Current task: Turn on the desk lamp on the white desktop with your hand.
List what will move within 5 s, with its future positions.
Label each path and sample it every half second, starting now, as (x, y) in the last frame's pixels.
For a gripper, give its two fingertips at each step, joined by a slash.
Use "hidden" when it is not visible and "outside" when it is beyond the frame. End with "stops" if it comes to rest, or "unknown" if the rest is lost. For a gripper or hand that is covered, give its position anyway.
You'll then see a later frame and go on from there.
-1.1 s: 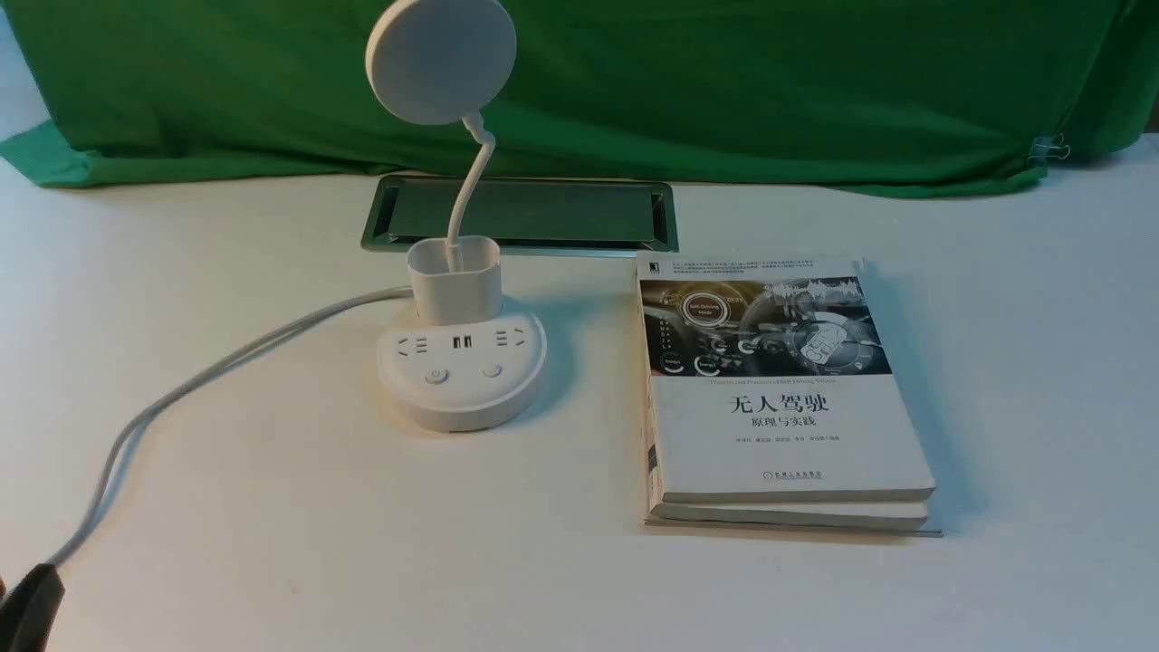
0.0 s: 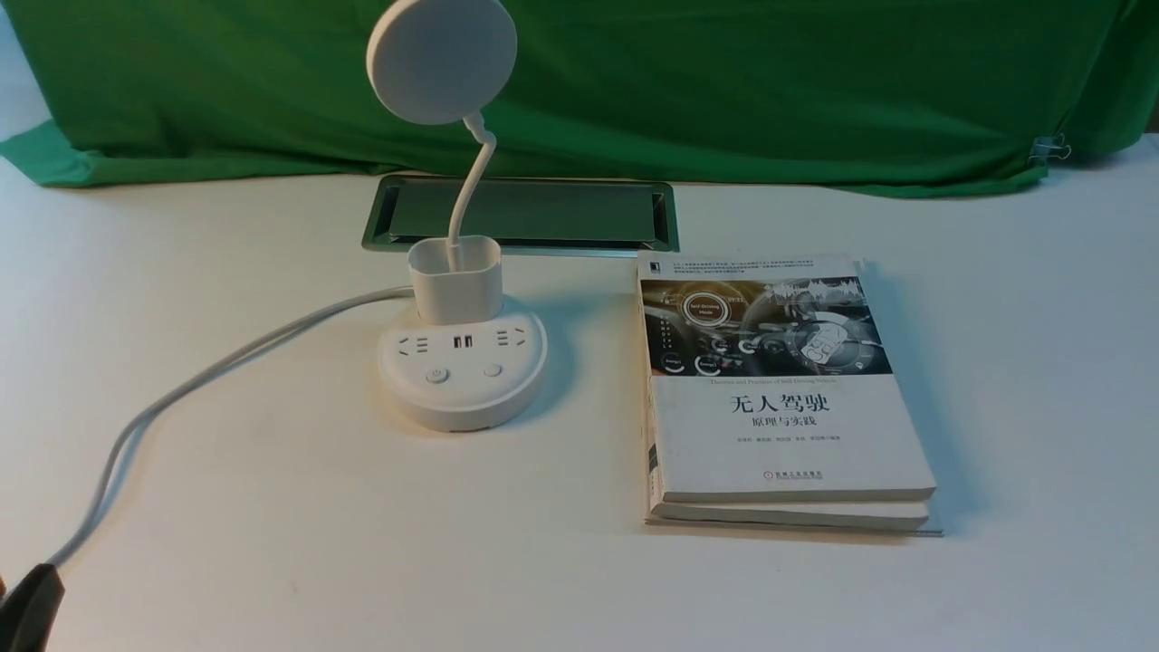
robot's left gripper: (12, 563)/(67, 569) (12, 563)/(67, 569) outside outside (23, 302)/(68, 289) (389, 425)/(397, 424) (500, 350)/(500, 350) (502, 336)/(502, 336) (511, 347)/(511, 347) (515, 299)/(515, 299) (498, 460)/(499, 460)

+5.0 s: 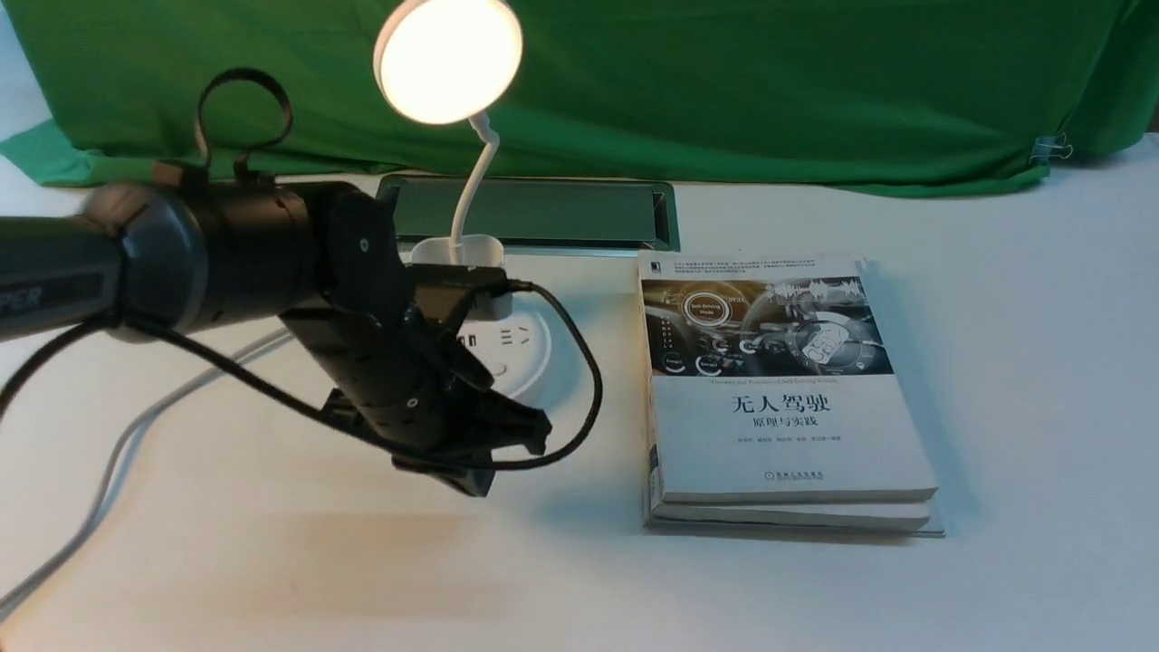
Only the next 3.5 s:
robot's left gripper: (494, 470)/(494, 470) (350, 388)/(350, 388) (127, 505)/(128, 505) (56, 521)/(57, 521) (47, 557)/(48, 557) (65, 580)/(66, 580) stops

